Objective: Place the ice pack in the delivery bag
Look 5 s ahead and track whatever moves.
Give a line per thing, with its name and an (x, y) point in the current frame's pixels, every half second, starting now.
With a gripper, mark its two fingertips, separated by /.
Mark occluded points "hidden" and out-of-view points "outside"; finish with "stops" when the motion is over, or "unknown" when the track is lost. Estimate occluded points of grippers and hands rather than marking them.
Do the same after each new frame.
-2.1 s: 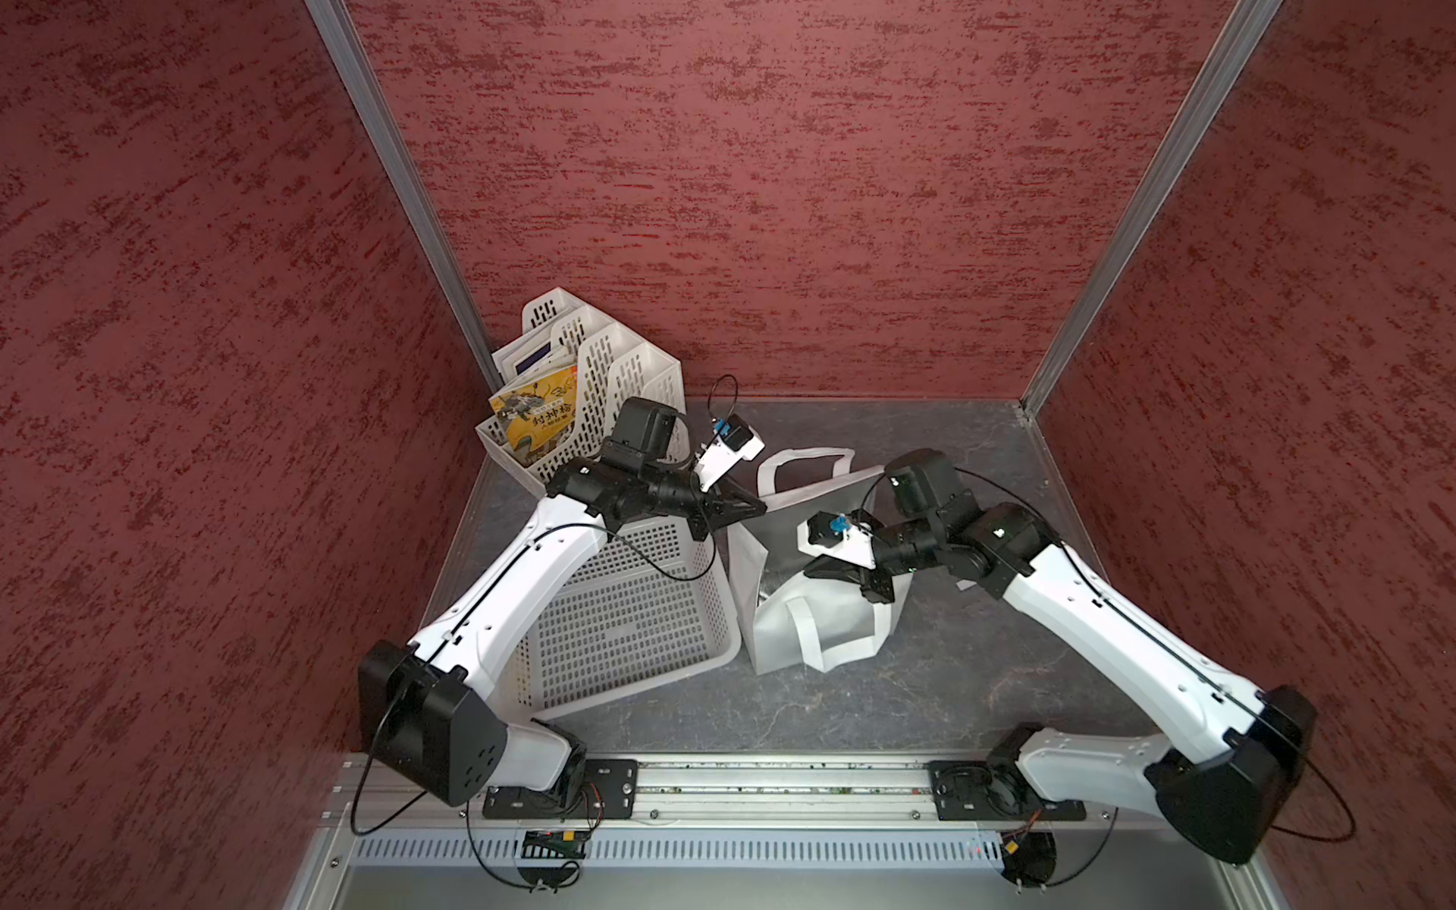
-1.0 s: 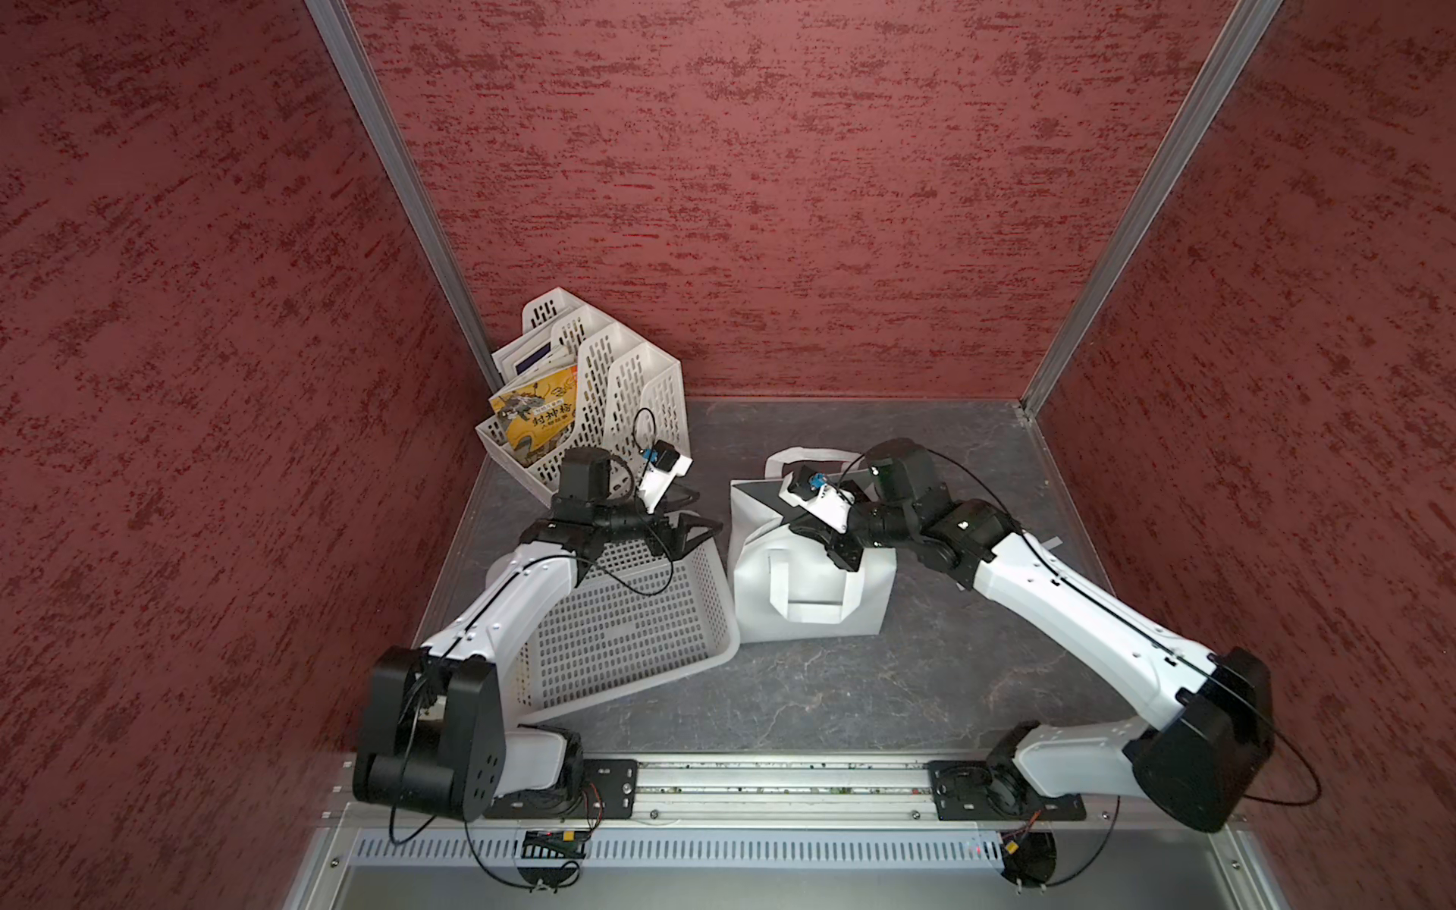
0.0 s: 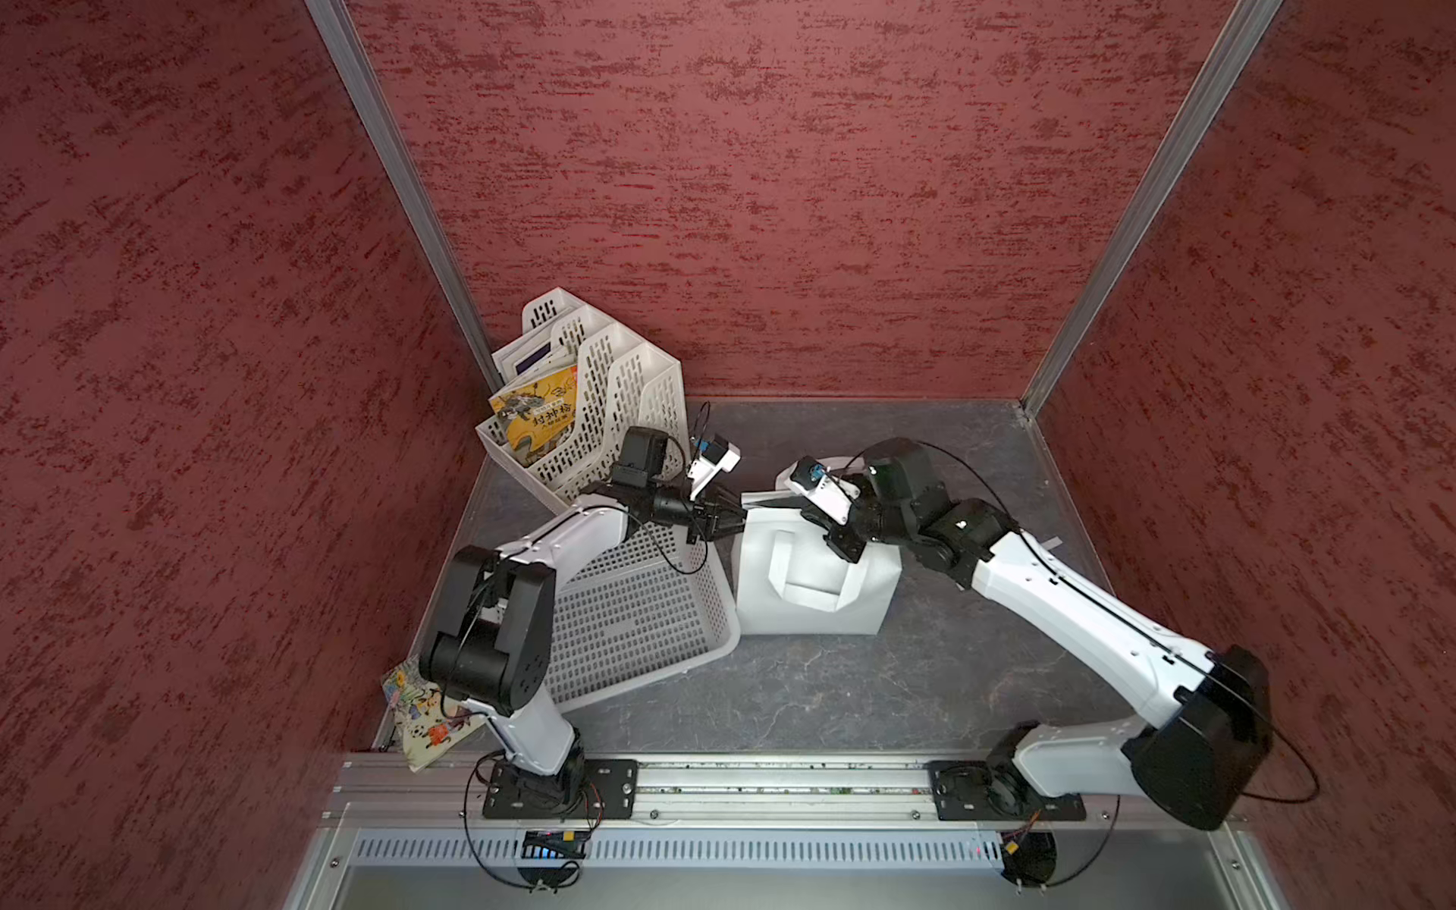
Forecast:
robot's right gripper: (806, 513)/(806, 512) (803, 508)/(804, 507) (800, 507)/(800, 506) (841, 507)/(860, 478) (876, 559)/(911, 519) (857, 503)/(877, 462) (853, 498)/(859, 467) (859, 515)/(866, 482) (865, 516)/(869, 502) (876, 514)/(876, 513) (875, 517)/(877, 512)

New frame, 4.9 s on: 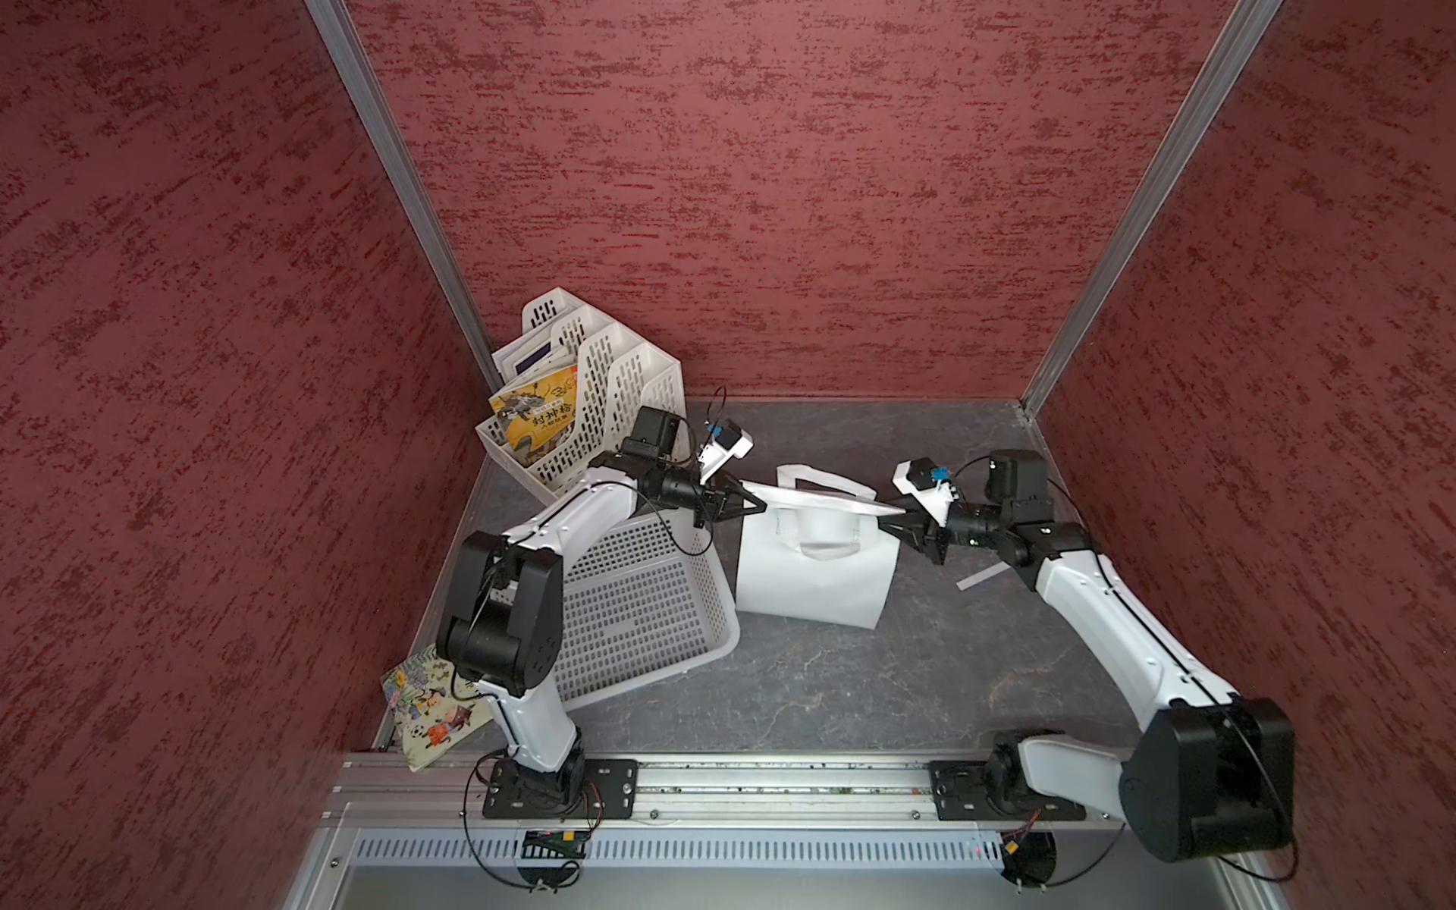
robot's right gripper: (873, 521)/(878, 508) (880, 520)/(883, 514) (873, 535)/(887, 500) (881, 522)/(909, 471) (834, 497)/(847, 454) (863, 512)/(894, 459) (870, 544)/(901, 505) (852, 493)/(866, 464) (856, 528)/(871, 486) (863, 534)/(876, 495) (872, 516)/(873, 512)

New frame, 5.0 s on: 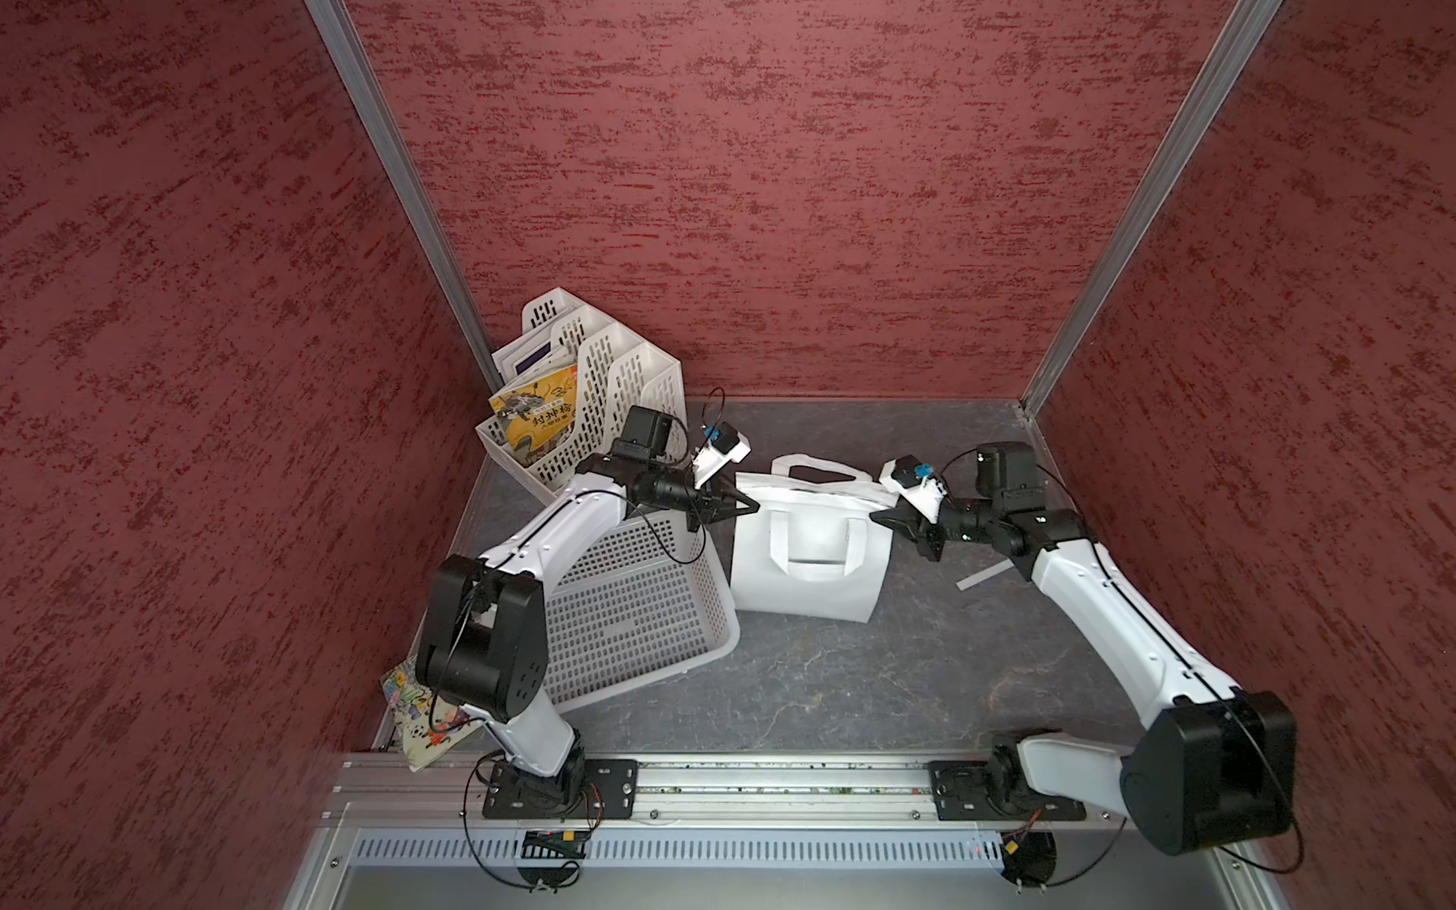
robot's left gripper: (758, 507)/(758, 507) (757, 503)/(760, 517) (741, 471)/(746, 494) (730, 409)/(749, 423) (756, 464)/(772, 478) (771, 470)/(787, 490) (773, 487)/(791, 509) (769, 484)/(785, 504) (770, 488)/(784, 505) (781, 490)/(786, 495) (781, 493)/(782, 494)
robot's right gripper: (872, 516)/(873, 512) (874, 524)/(875, 522) (874, 526)/(874, 525) (874, 526)/(874, 525) (874, 527)/(874, 526) (874, 527)/(874, 526) (874, 528)/(874, 526) (874, 528)/(874, 526) (874, 528)/(874, 526) (874, 527)/(874, 526) (891, 572)/(910, 520)

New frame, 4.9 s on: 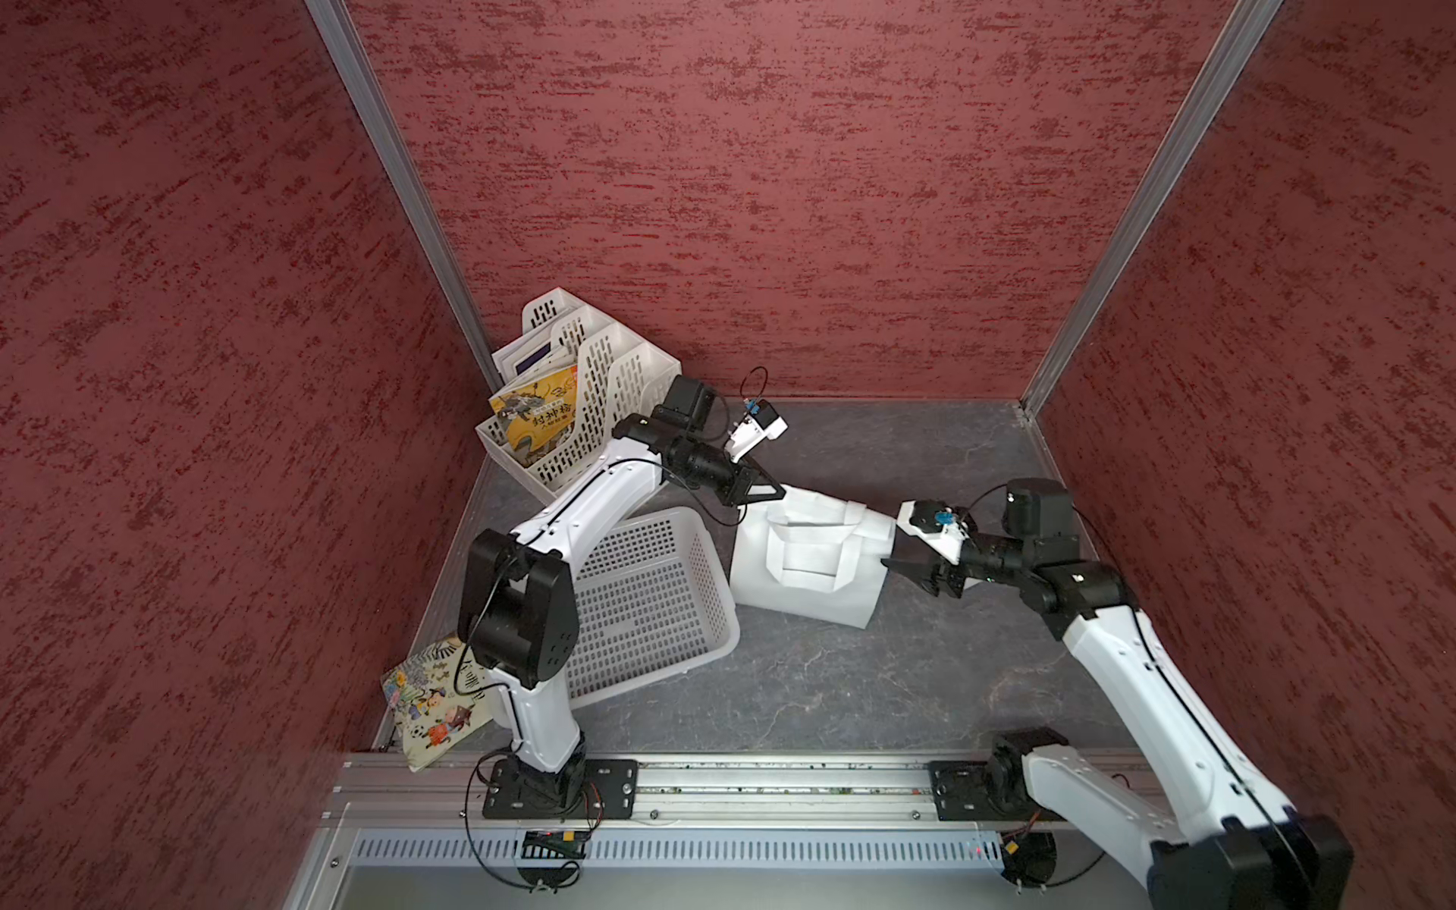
robot's right gripper: (882, 562)/(895, 521) (846, 505)/(872, 456) (815, 515)/(832, 480) (821, 507)/(822, 505) (854, 529)/(873, 494) (859, 523)/(860, 522) (863, 524)/(864, 523) (858, 528)/(868, 507) (813, 529)/(822, 496) (812, 527)/(815, 517) (795, 517)/(797, 514)

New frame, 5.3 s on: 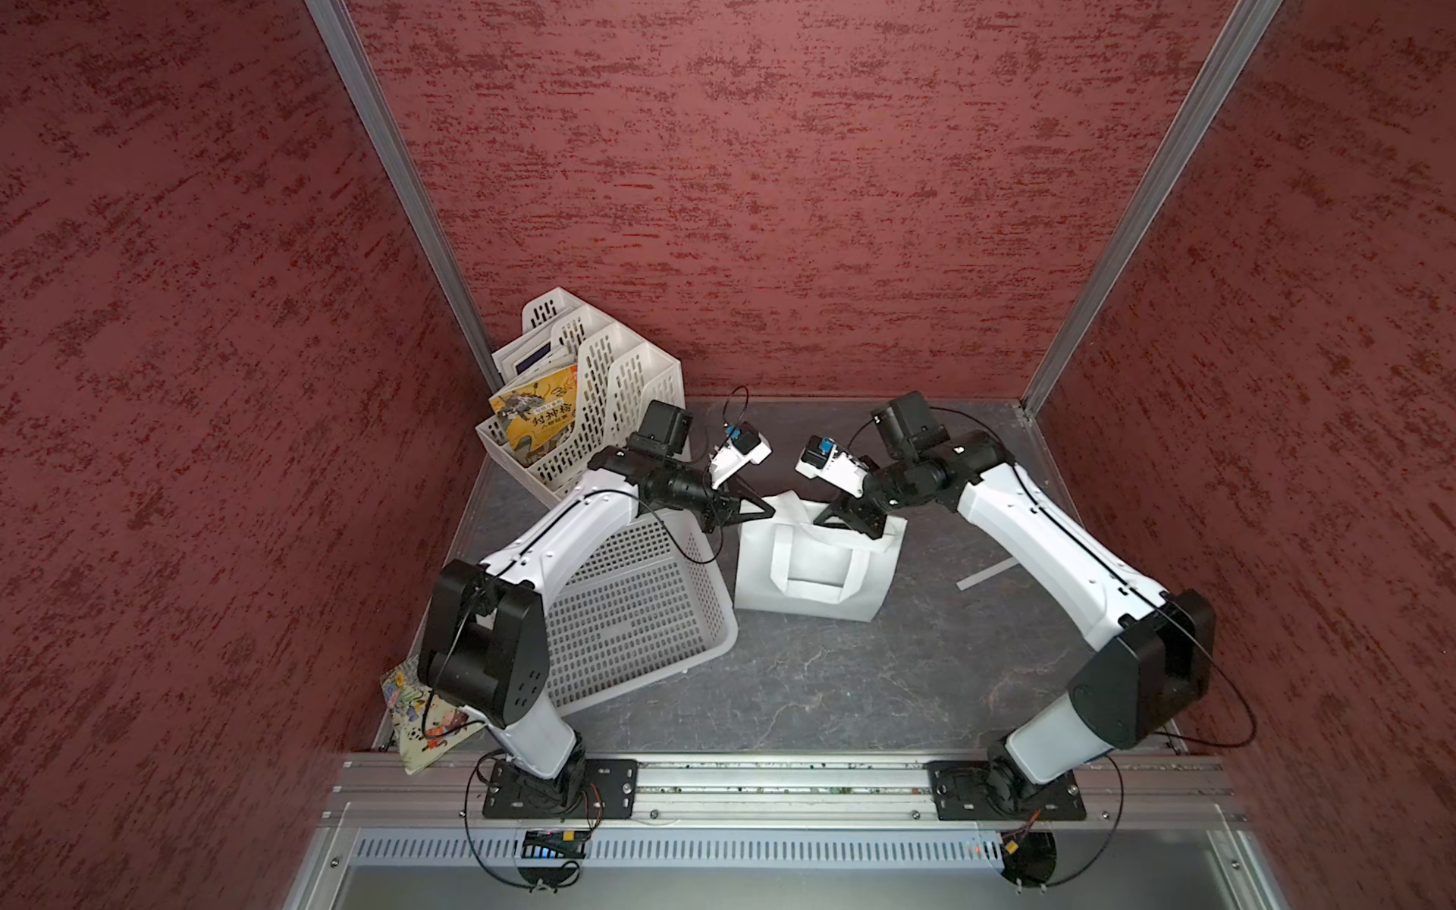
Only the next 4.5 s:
white delivery bag: (817, 557) (836, 532) (856, 506) stops
robot's left gripper: (772, 512)/(772, 512) (774, 471)/(785, 495) (638, 436)/(692, 450) (591, 520)/(647, 513) (585, 515)/(641, 513) (580, 510)/(635, 513) (590, 497)/(646, 503) (570, 503)/(624, 504) stops
robot's right gripper: (819, 524)/(825, 506) (842, 496)/(842, 494) (872, 452)/(916, 440) (1012, 499)/(1070, 530) (950, 509)/(1004, 523) (940, 497)/(996, 506) (942, 501)/(998, 509) (938, 504)/(993, 512) (926, 518)/(980, 521) (940, 534)/(995, 541)

